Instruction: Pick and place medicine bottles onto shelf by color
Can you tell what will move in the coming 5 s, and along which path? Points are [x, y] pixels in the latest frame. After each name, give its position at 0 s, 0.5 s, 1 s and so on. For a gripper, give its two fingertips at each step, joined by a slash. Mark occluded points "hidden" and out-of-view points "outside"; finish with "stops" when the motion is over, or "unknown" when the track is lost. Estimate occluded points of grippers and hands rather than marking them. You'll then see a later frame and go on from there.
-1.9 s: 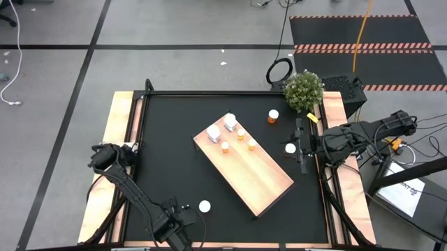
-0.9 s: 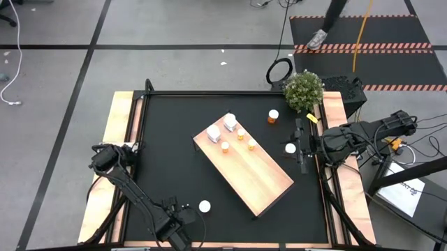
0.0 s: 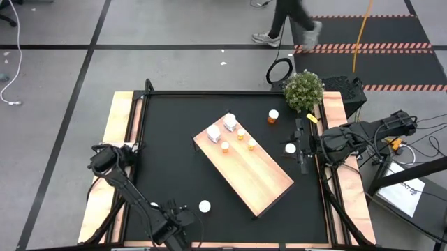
left gripper: [184, 216]/[186, 223] [182, 217]/[184, 224] [187, 214]/[190, 221] [193, 212]/[195, 219] [198, 209]/[200, 216] [211, 185]/[213, 192] [225, 160]/[225, 167] [235, 143]/[235, 150] [237, 144]/[236, 151] [237, 147]/[236, 154] [235, 153]/[235, 160]

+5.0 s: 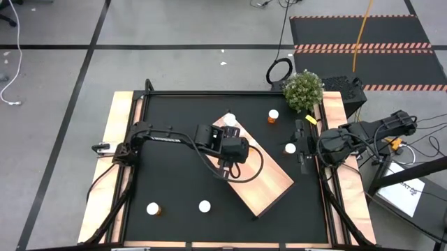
left gripper: [235, 153]/[235, 160] [234, 154]/[233, 161] [234, 153]/[233, 162] [235, 154]/[233, 168] [232, 167]/[230, 181] [231, 176]/[229, 190] [231, 178]/[228, 192] [231, 178]/[228, 192] [222, 173]/[220, 187] [207, 165]/[205, 179] [195, 153]/[196, 167]
right gripper: [281, 144]/[283, 156] [281, 144]/[283, 156] [281, 144]/[283, 156] [281, 144]/[283, 156] [281, 144]/[282, 155] [272, 142]/[272, 146] [260, 143]/[260, 145] [255, 145]/[255, 147] [262, 145]/[262, 147] [268, 136]/[268, 138] [270, 114]/[270, 121]

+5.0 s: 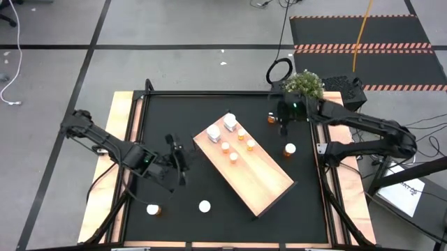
large orange pill bottle: [272, 116] [272, 116] [272, 116] [272, 117] [272, 118] [272, 118] [273, 119] [273, 122] [273, 127] [273, 138] [266, 156]
right gripper: [270, 114]/[270, 121] [269, 105]/[267, 116] [271, 107]/[268, 119] [273, 108]/[269, 121] [273, 110]/[271, 122] [274, 110]/[271, 122] [275, 111]/[272, 123] [275, 114]/[273, 126] [276, 119]/[274, 131] [276, 130]/[274, 142] [268, 147]/[268, 159]

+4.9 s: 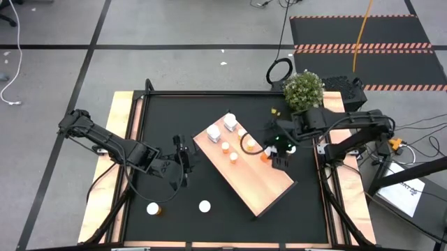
large orange pill bottle: [267, 155] [260, 160] [260, 158] stops
left gripper: [200, 150]/[201, 163] [200, 150]/[201, 163] [200, 150]/[201, 163] [200, 150]/[201, 163] [200, 150]/[201, 163] [200, 150]/[201, 163] [200, 150]/[201, 163] [200, 150]/[201, 163] [197, 158]/[198, 168] [177, 176]/[175, 190] [161, 192]/[155, 206]
right gripper: [270, 146]/[269, 158] [261, 151]/[262, 164] [261, 150]/[262, 163] [261, 150]/[262, 162] [262, 149]/[263, 162] [262, 149]/[263, 162] [261, 147]/[263, 164] [261, 144]/[262, 161] [265, 144]/[265, 161] [272, 148]/[269, 165] [278, 148]/[274, 164]

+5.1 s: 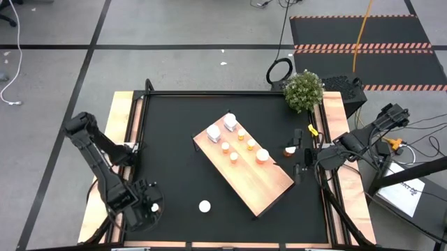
large amber pill bottle: [154, 208] hidden [154, 211] [155, 211] [166, 208] [185, 202] [208, 189] [221, 174] [234, 169] [244, 168] hidden
left gripper: [158, 195]/[152, 209] [159, 200]/[149, 212] [159, 204]/[148, 213] [160, 206]/[149, 213] [169, 202]/[161, 211] [186, 196]/[180, 206] [206, 182]/[203, 194] [219, 166]/[216, 179] [232, 162]/[230, 175] [243, 161]/[241, 174] [245, 163]/[243, 176]
right gripper: [279, 148]/[275, 164] [280, 148]/[275, 165] [280, 149]/[275, 166] [280, 149]/[275, 166] [280, 149]/[275, 166] [280, 149]/[275, 166] [281, 148]/[277, 165] [286, 146]/[282, 162] stops

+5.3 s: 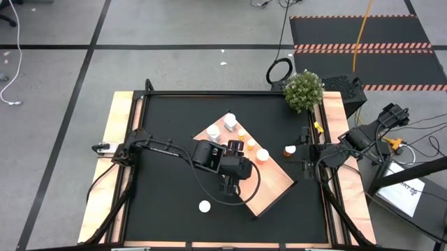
left gripper: [246, 164]/[244, 176] [247, 164]/[244, 176] [247, 163]/[244, 178] [247, 164]/[244, 182] [232, 176]/[226, 192] [219, 196]/[212, 211] [217, 197]/[210, 212] [215, 198]/[208, 213] [215, 197]/[208, 212] [214, 193]/[209, 209] [213, 188]/[211, 203]
right gripper: [287, 145]/[284, 162] [287, 145]/[284, 162] [287, 145]/[284, 162] [287, 145]/[284, 162] [281, 150]/[279, 162] [259, 172]/[259, 178] [256, 171]/[256, 176] [253, 171]/[253, 175] [268, 167]/[268, 171] [280, 158]/[280, 163] [284, 148]/[284, 154]

